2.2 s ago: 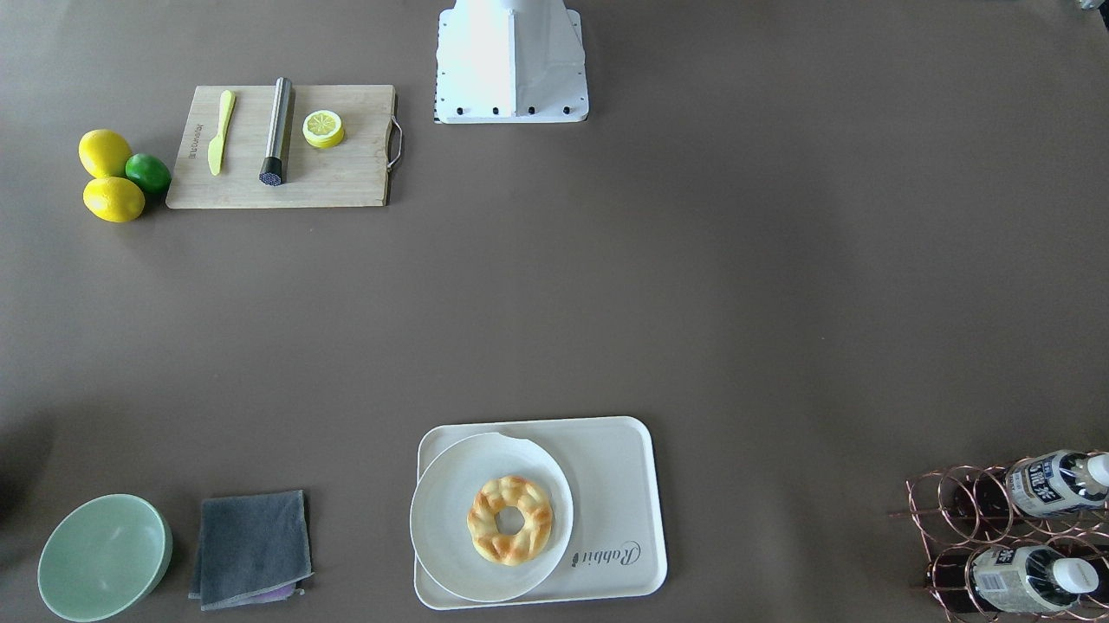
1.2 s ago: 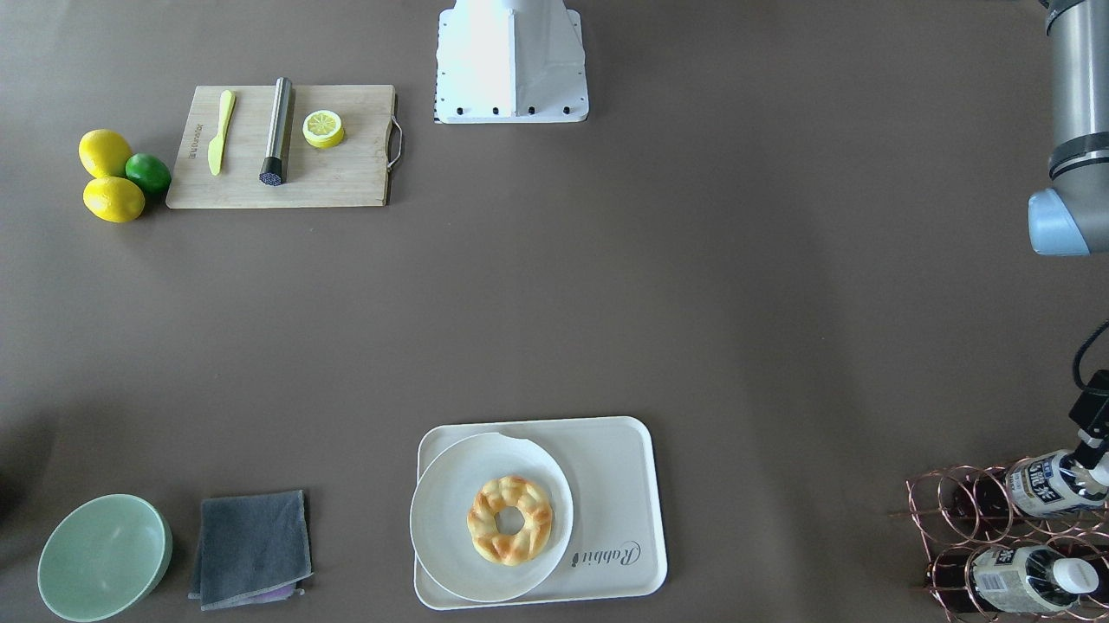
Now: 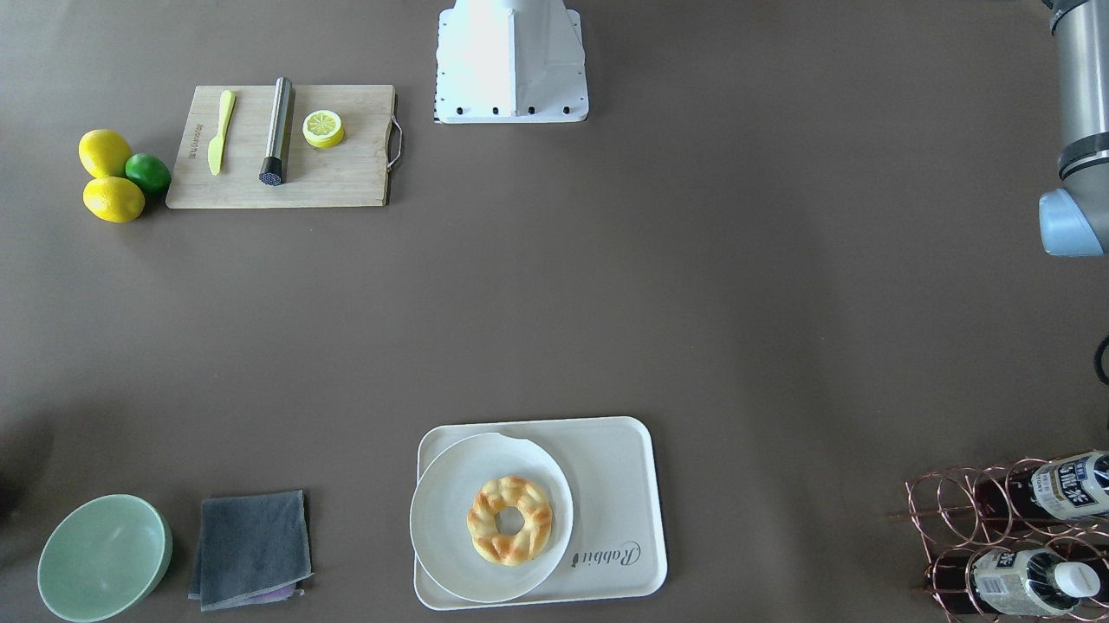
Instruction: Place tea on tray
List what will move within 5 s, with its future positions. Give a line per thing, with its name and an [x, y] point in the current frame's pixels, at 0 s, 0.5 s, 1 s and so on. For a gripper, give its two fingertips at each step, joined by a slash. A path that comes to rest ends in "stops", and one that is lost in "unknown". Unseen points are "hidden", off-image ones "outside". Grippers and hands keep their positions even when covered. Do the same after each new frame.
dark tea bottle with white cap: [1055, 490] [1058, 448] [1060, 406] [846, 346] [610, 285] [561, 259] [521, 239] stops
right gripper: outside outside outside outside [618, 229]/[648, 252] [559, 205]/[586, 222] [508, 182]/[537, 197] [501, 168]/[549, 198] [558, 165]/[618, 203] [749, 189]/[808, 216] [939, 213]/[997, 228]

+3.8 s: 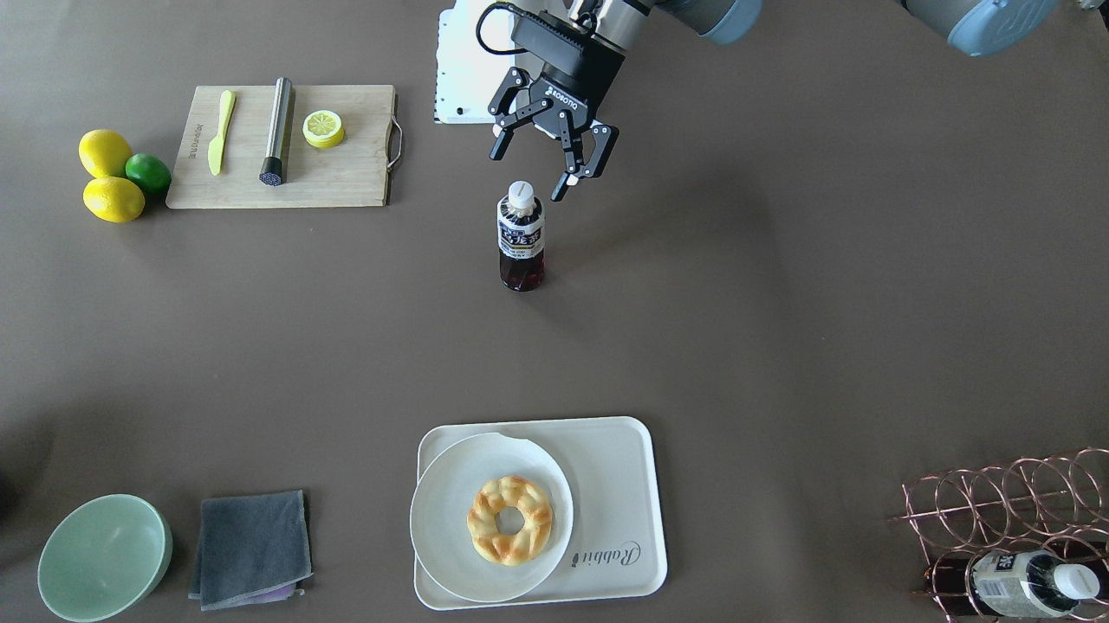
dark tea bottle with white cap: [520, 241] [520, 241] [520, 241] [520, 241] [520, 241] [520, 241] [520, 241] [520, 241] [542, 266] [568, 296] [591, 334]
left gripper: outside outside outside [318, 242]/[248, 307] [463, 180]/[405, 241] [537, 154]/[485, 209] [539, 165]/[492, 211] [540, 177]/[503, 211] [563, 206]/[529, 234] [589, 238]/[558, 260] [613, 279]/[584, 296]
right gripper: [496, 157]/[556, 199] [686, 181]/[746, 211] [877, 205]/[935, 224] [1050, 227]/[1107, 235] outside outside outside outside outside outside [1090, 208]/[1107, 214]

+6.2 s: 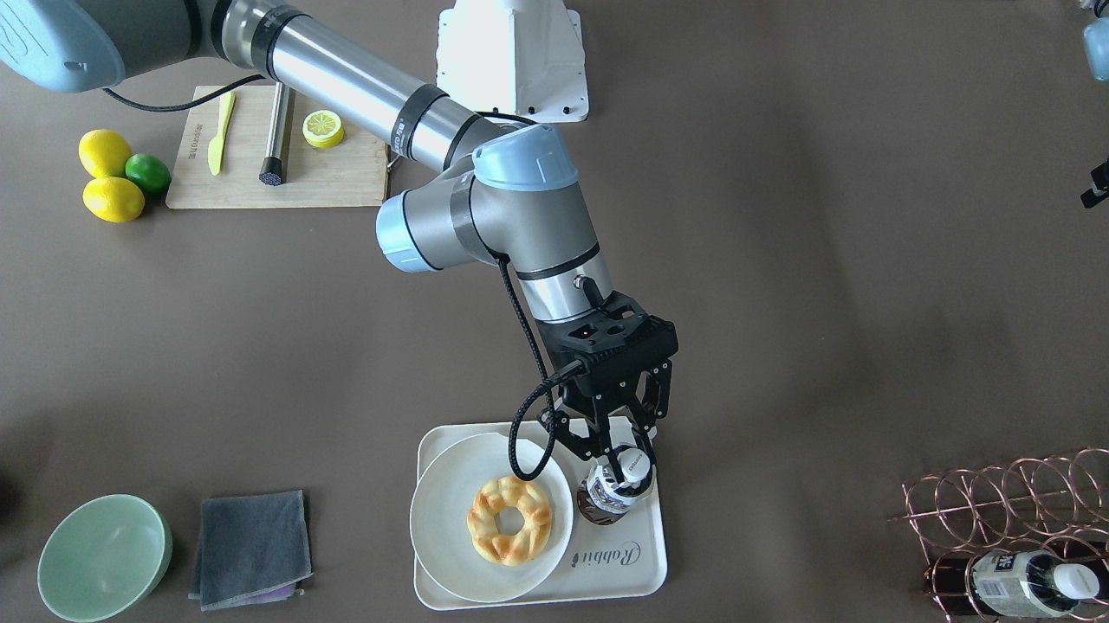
left gripper: [650, 457]/[619, 476] [661, 450]/[609, 478] [644, 439]/[572, 473] [466, 401]/[378, 430] [288, 363]/[183, 387] [152, 334]/[35, 355] outside outside outside outside outside

